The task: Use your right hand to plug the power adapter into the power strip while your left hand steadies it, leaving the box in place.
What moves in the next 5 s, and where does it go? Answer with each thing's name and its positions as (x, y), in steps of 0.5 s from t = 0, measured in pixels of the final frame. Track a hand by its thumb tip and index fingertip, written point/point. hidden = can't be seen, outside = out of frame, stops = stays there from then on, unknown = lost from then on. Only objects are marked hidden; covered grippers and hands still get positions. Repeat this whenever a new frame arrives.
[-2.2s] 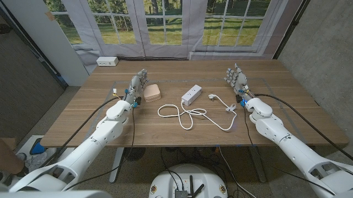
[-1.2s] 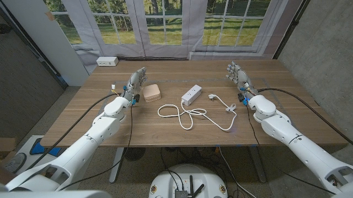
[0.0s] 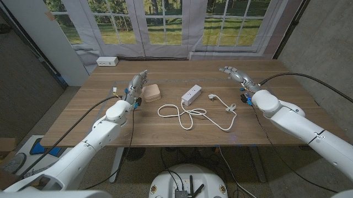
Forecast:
left hand: (145, 73)/(147, 70) (146, 74)/(148, 71) (146, 75)/(149, 71) (147, 75)/(149, 73) (147, 76)/(149, 73) (147, 77)/(149, 74) (148, 78)/(150, 76) stops
right hand: (220, 69)/(223, 68) (215, 75)/(222, 70) (211, 81)/(220, 73) (209, 87)/(218, 78) (208, 90)/(216, 81) (206, 92)/(214, 85) (206, 94)/(211, 89) (206, 97)/(210, 92) (207, 98)/(210, 93) (209, 99)/(210, 95) (210, 99)/(210, 95)

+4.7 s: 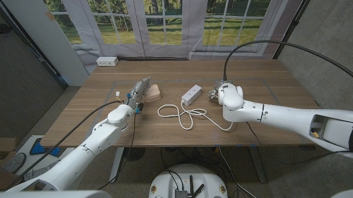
white power plug: (212, 97) (213, 97) (213, 96) (213, 96) (213, 94) (213, 92) (213, 89) (213, 87) (212, 85) (211, 83) (210, 81)
left hand: (148, 79)/(151, 76) (148, 80)/(151, 77) (148, 80)/(150, 78) (148, 81)/(151, 78) (151, 80)/(153, 78) (153, 80)/(155, 78) (157, 79)/(154, 77) (163, 81)/(159, 76) (169, 86)/(165, 80) (175, 92)/(171, 83) (181, 97)/(176, 86)
right hand: (210, 100)/(210, 95) (210, 99)/(210, 95) (211, 99)/(210, 95) (211, 98)/(211, 94) (212, 96)/(211, 92) (212, 93)/(212, 90) (213, 91)/(213, 87) (212, 89)/(213, 85) (211, 87)/(212, 83) (210, 85)/(212, 81) (209, 83)/(211, 79)

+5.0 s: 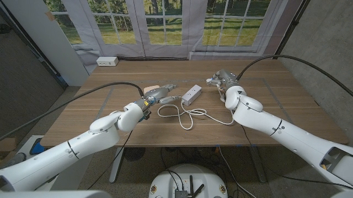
white power plug: (210, 81) (209, 80) (208, 80) (206, 79) (203, 79) (201, 80) (200, 80) (198, 80) (196, 81) (195, 82) (193, 83)
left hand: (181, 97)/(176, 86) (184, 101)/(181, 89) (187, 104)/(185, 93) (188, 106)/(188, 96) (188, 108)/(188, 98) stops
right hand: (209, 83)/(211, 79) (208, 82)/(210, 78) (207, 82)/(209, 77) (205, 81)/(207, 77) (203, 81)/(205, 77) (201, 82)/(203, 78) (200, 82)/(201, 78) (198, 83)/(200, 78) (196, 83)/(198, 78) (195, 84)/(197, 79) (193, 84)/(195, 80)

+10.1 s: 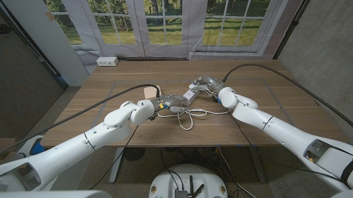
right hand: (193, 89)/(193, 85) (194, 89)/(193, 85) (194, 89)/(193, 85) (194, 89)/(194, 85) (194, 89)/(194, 85) (194, 89)/(194, 85) (195, 89)/(194, 85) (195, 89)/(194, 85) (195, 87)/(195, 82) (196, 86)/(196, 78) (195, 84)/(197, 76)

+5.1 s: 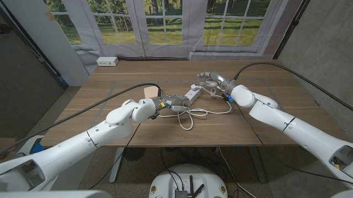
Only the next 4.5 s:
right hand: (195, 84)/(197, 75) (193, 85)/(196, 74) (191, 86)/(195, 75) (191, 88)/(194, 77) (190, 90)/(194, 79) (190, 92)/(193, 81) (189, 94)/(192, 84) stops

